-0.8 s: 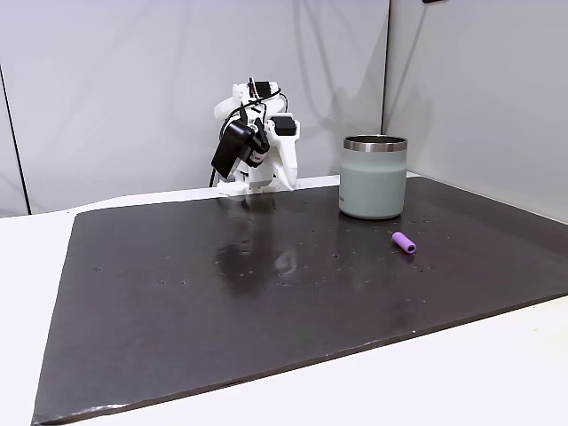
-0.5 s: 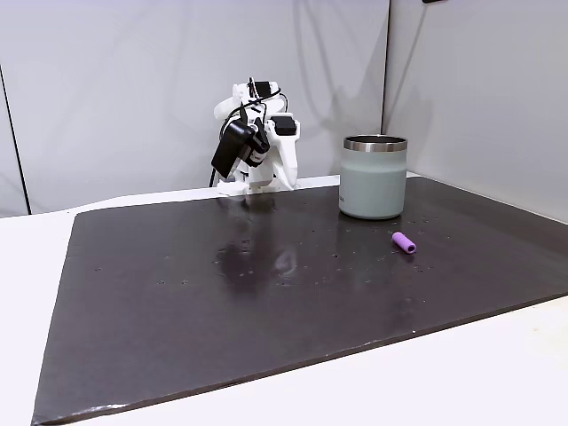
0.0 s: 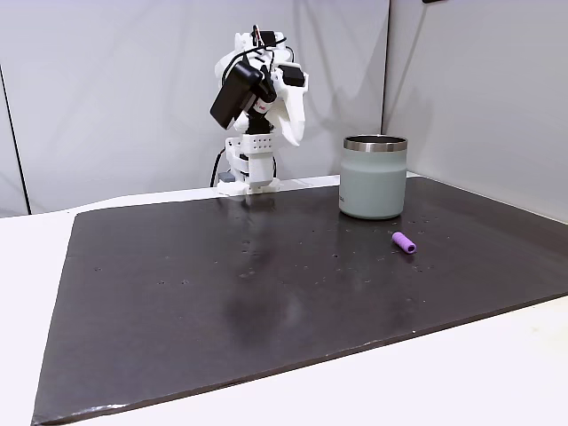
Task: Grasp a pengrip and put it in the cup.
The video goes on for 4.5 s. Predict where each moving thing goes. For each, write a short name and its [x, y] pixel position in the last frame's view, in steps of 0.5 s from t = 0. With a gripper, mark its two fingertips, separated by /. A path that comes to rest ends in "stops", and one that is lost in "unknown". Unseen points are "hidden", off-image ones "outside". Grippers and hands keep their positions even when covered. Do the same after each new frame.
purple pen grip: [404, 242] [404, 242] [404, 242] [404, 242] [404, 242] [393, 215] [382, 188] [364, 127] [369, 115] [377, 121]
white robot gripper: [296, 146]/[299, 144] [309, 157]/[311, 154] [328, 192]/[336, 187] [362, 213]/[396, 207] [381, 243]/[422, 236] [377, 219]/[406, 212] [373, 194]/[391, 188] [358, 134]/[370, 130] [364, 119]/[375, 115] [371, 124]/[383, 120]

